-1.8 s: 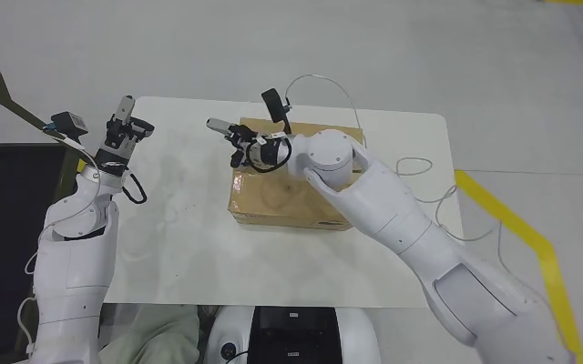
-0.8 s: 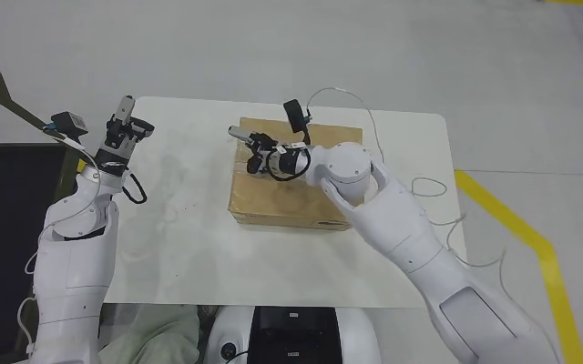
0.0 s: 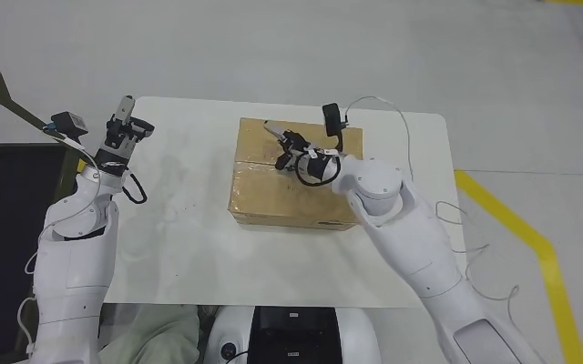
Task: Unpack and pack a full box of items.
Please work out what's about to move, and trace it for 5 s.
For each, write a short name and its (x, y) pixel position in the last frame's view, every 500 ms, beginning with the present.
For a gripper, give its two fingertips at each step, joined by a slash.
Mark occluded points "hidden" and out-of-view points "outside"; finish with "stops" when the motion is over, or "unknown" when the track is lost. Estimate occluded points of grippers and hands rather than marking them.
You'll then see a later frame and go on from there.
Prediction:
robot's right gripper: (266, 120)/(281, 160) (280, 122)/(293, 162) (300, 122)/(307, 163) (314, 123)/(320, 163) (327, 129)/(334, 167) (356, 127)/(357, 166) (389, 118)/(382, 158) (336, 104)/(334, 141) (269, 120)/(281, 156) (249, 124)/(265, 160) (276, 132)/(291, 167)

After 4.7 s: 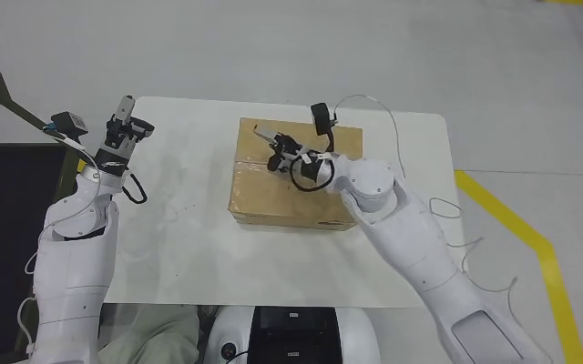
robot's right gripper: (256, 125)/(273, 161) (291, 133)/(305, 168) (329, 125)/(325, 160) (384, 126)/(369, 156) (389, 129)/(381, 157) (379, 137)/(375, 161) (368, 150)/(368, 158) (366, 159)/(366, 159) (366, 151)/(366, 151) (369, 152)/(369, 152) (376, 151)/(376, 151)

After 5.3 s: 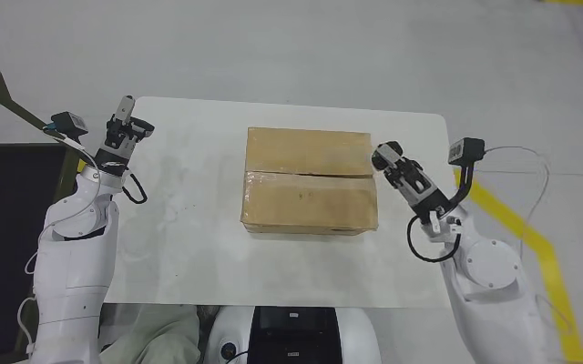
robot's right gripper: (378, 144)/(378, 144) (382, 156)/(382, 156) (381, 166)/(381, 166) (382, 170)/(382, 170) (384, 172)/(384, 172) (390, 174)/(390, 174) (409, 155)/(413, 175) (378, 148)/(378, 148) (322, 155)/(322, 155) (297, 169)/(297, 169) (301, 170)/(301, 170)

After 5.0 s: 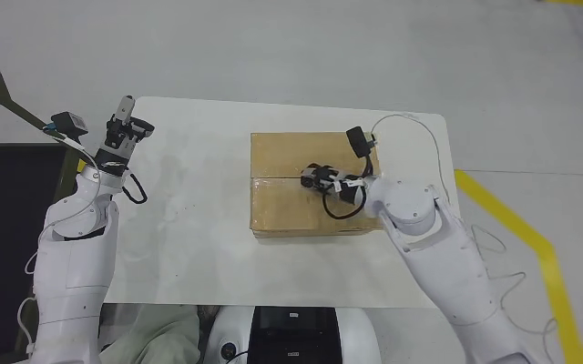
robot's right gripper: (301, 170)/(301, 170) (316, 169)/(316, 169) (331, 167)/(331, 168) (353, 167)/(353, 167) (379, 168)/(379, 168) (394, 159)/(394, 159) (325, 156)/(325, 156) (276, 167)/(276, 167) (268, 178)/(268, 178) (290, 174)/(290, 174) (317, 171)/(317, 172)

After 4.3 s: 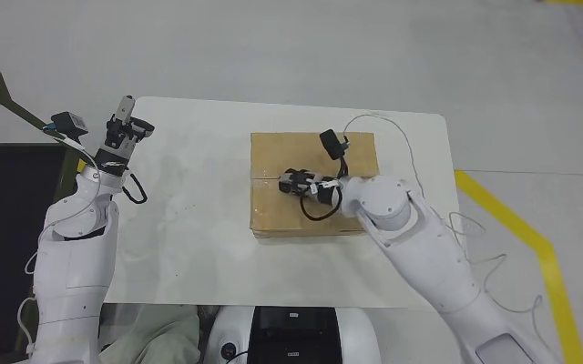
taped cardboard box: (315, 185) (316, 185) (316, 185) (319, 189) (321, 193) (322, 194) (322, 194) (322, 194) (322, 194) (320, 194) (315, 195)
robot's right gripper: (279, 177)/(279, 177) (306, 172)/(306, 172) (330, 172)/(331, 172) (354, 169)/(354, 169) (349, 175)/(349, 175) (339, 183)/(339, 184) (352, 183)/(352, 183) (372, 177)/(372, 177) (392, 173)/(392, 173) (389, 171)/(389, 171) (376, 174)/(376, 174)

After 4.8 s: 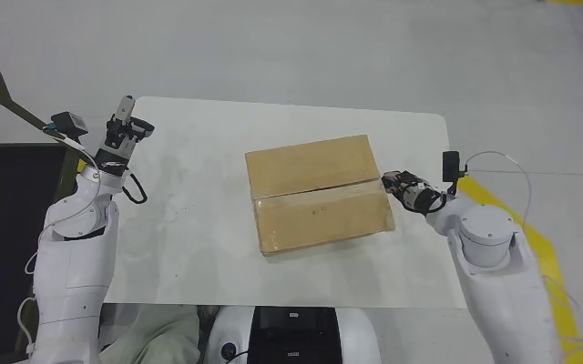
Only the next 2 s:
robot's right gripper: (383, 172)/(383, 173) (383, 168)/(383, 168) (422, 145)/(422, 146) (434, 131)/(422, 162) (436, 130)/(422, 164)

